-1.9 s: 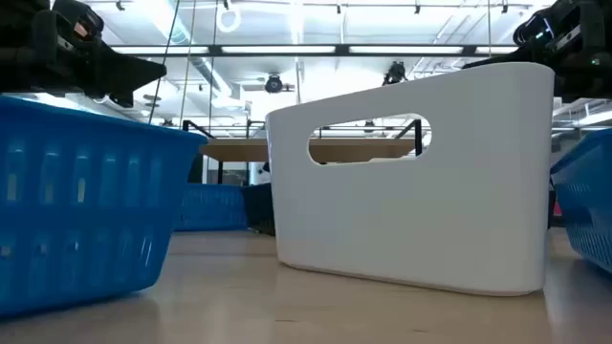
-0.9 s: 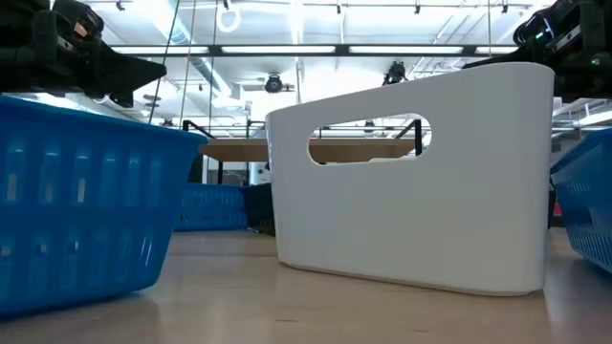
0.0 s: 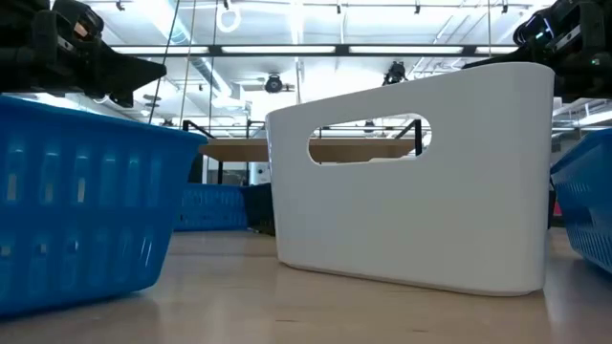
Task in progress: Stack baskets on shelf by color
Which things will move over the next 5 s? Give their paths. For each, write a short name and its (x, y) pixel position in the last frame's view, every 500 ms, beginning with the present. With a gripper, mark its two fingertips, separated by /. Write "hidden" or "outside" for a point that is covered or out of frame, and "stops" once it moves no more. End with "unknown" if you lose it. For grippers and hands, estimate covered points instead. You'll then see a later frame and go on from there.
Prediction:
robot's left gripper: (165, 70)/(165, 70) (165, 70)/(165, 70) (165, 71)/(165, 70) (165, 70)/(165, 70) (165, 71)/(165, 70) (165, 70)/(165, 70) (165, 70)/(165, 70) (165, 70)/(165, 69) (172, 61)/(169, 51) (214, 46)/(216, 28) (227, 113)/(229, 104)
robot's right gripper: (460, 73)/(460, 73) (460, 73)/(460, 74) (460, 73)/(460, 74) (460, 73)/(460, 74) (460, 73)/(460, 74) (460, 73)/(460, 74) (459, 72)/(459, 73) (460, 64)/(460, 64) (458, 62)/(457, 62) (441, 42)/(436, 51) (417, 71)/(414, 79)

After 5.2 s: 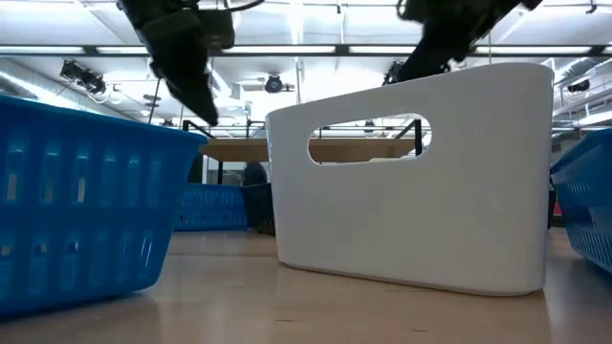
black slotted basket: (304, 208) (304, 208) (304, 208) (304, 208) (304, 208) (304, 208) (304, 208) (318, 202) (320, 102) (334, 107) (347, 111)
robot's left gripper: (216, 124)/(215, 118) (191, 135)/(187, 130) (183, 170)/(181, 168) (197, 193)/(198, 194) (201, 186)/(202, 187) (208, 144)/(205, 142) (204, 104)/(202, 99) (242, 26)/(243, 16) (240, 31)/(240, 23) (244, 26)/(245, 16) (243, 63)/(244, 57)
robot's right gripper: (396, 82)/(394, 92) (364, 135)/(362, 139) (344, 113)/(340, 118) (354, 124)/(350, 129) (353, 134)/(348, 136) (352, 182)/(340, 182) (346, 201)/(339, 199) (344, 186)/(344, 186) (334, 84)/(334, 84) (337, 71)/(338, 71) (343, 88)/(345, 89)

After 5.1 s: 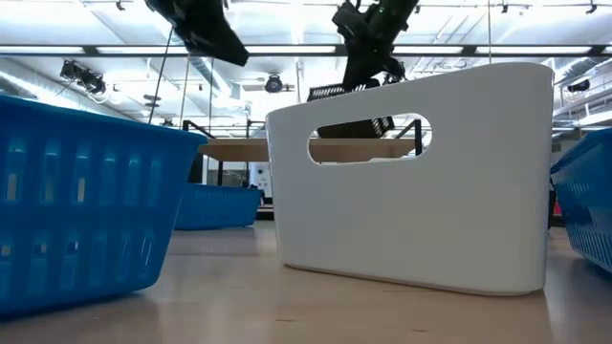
black slotted basket: (350, 112) (350, 120) (350, 121) (350, 121) (359, 121) (370, 120) stops
robot's left gripper: (246, 61)/(248, 55) (250, 53)/(252, 46) (247, 57)/(248, 51) (247, 57)/(248, 51) (247, 57)/(248, 51) (247, 57)/(248, 51) (247, 57)/(248, 51) (247, 57)/(248, 51) (244, 60)/(245, 55) (222, 89)/(220, 86) (193, 143)/(181, 142)
robot's right gripper: (343, 89)/(346, 91) (333, 74)/(338, 79) (385, 89)/(379, 89) (388, 111)/(379, 109) (379, 116)/(376, 116) (372, 112)/(371, 112) (360, 108)/(360, 109) (358, 108)/(358, 109) (342, 72)/(343, 76) (351, 92)/(353, 97) (385, 114)/(385, 120)

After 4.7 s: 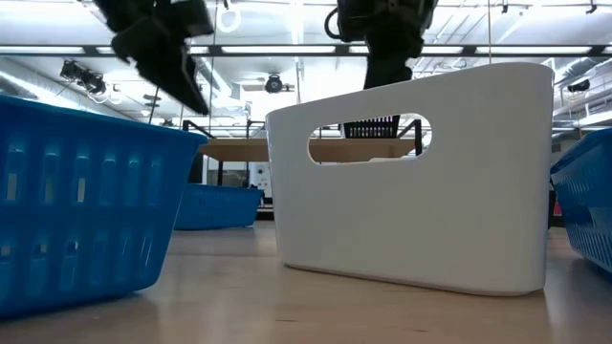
blue slotted basket: (199, 206) (199, 206) (199, 206) (194, 198) (197, 166) (208, 121) (218, 89) (221, 100) (224, 104) (227, 113) (228, 119)
robot's left gripper: (208, 114)/(203, 112) (179, 162)/(159, 160) (173, 200)/(154, 205) (162, 206)/(159, 207) (195, 135)/(194, 135) (180, 73)/(180, 73) (205, 85)/(205, 85) (213, 95)/(213, 95) (217, 96)/(217, 96) (218, 98)/(216, 98) (223, 98)/(221, 96)
robot's right gripper: (366, 100)/(367, 106) (392, 118)/(392, 123) (405, 124)/(402, 128) (411, 125)/(407, 129) (416, 126)/(412, 130) (416, 125)/(412, 129) (416, 55)/(412, 63) outside/(432, 3) outside stops

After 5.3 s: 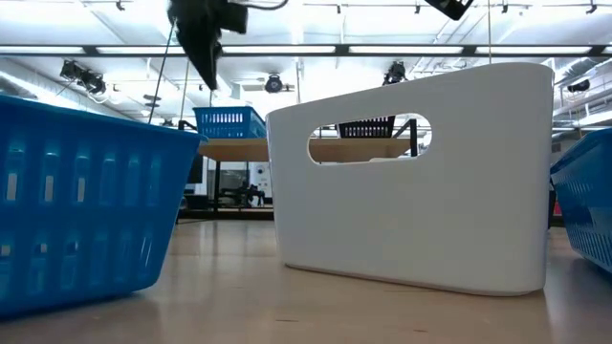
white bin with cut-out handles: (67, 191) (67, 191) (67, 191) (67, 191) (67, 191) (67, 181) (68, 129) (72, 97) (88, 147) (104, 191) (107, 191)
robot's left gripper: (214, 88)/(211, 84) (144, 40)/(134, 21) (12, 36)/outside (4, 106)/outside (53, 128)/(19, 126) (83, 135)/(82, 134) (67, 94)/(66, 94) (93, 27)/(93, 27) (108, 53)/(98, 41) (74, 83)/(34, 58) (58, 123)/(2, 108)
robot's right gripper: outside/(435, 1) (422, 9)/(418, 17) (420, 10)/(416, 18) (426, 3)/(422, 12) (419, 8)/(415, 16) (422, 12)/(418, 19) (430, 14)/(425, 22) stops

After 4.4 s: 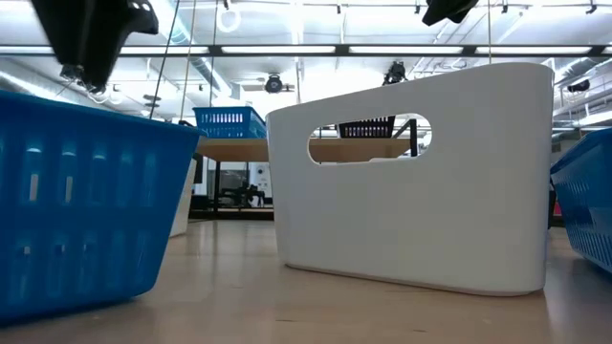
white bin with cut-out handles: (103, 191) (106, 191) (110, 191) (143, 167) (198, 126) (252, 86) (286, 73) (287, 84) (289, 98) (293, 115) (293, 115)
robot's left gripper: (89, 86)/(56, 65) (52, 112)/outside (23, 201)/outside (40, 167)/(38, 166) (192, 1)/(192, 1) (256, 47)/(256, 47) (279, 70)/(279, 70) (290, 80)/(290, 80) (292, 84)/(292, 83) (291, 85)/(291, 83) (292, 99)/(293, 97)
robot's right gripper: (431, 16)/(427, 23) (432, 15)/(428, 23) (444, 1)/(438, 10) outside/(440, 8) (451, 4)/(446, 12) (457, 10)/(451, 18) (455, 10)/(450, 19) (449, 6)/(444, 14) stops

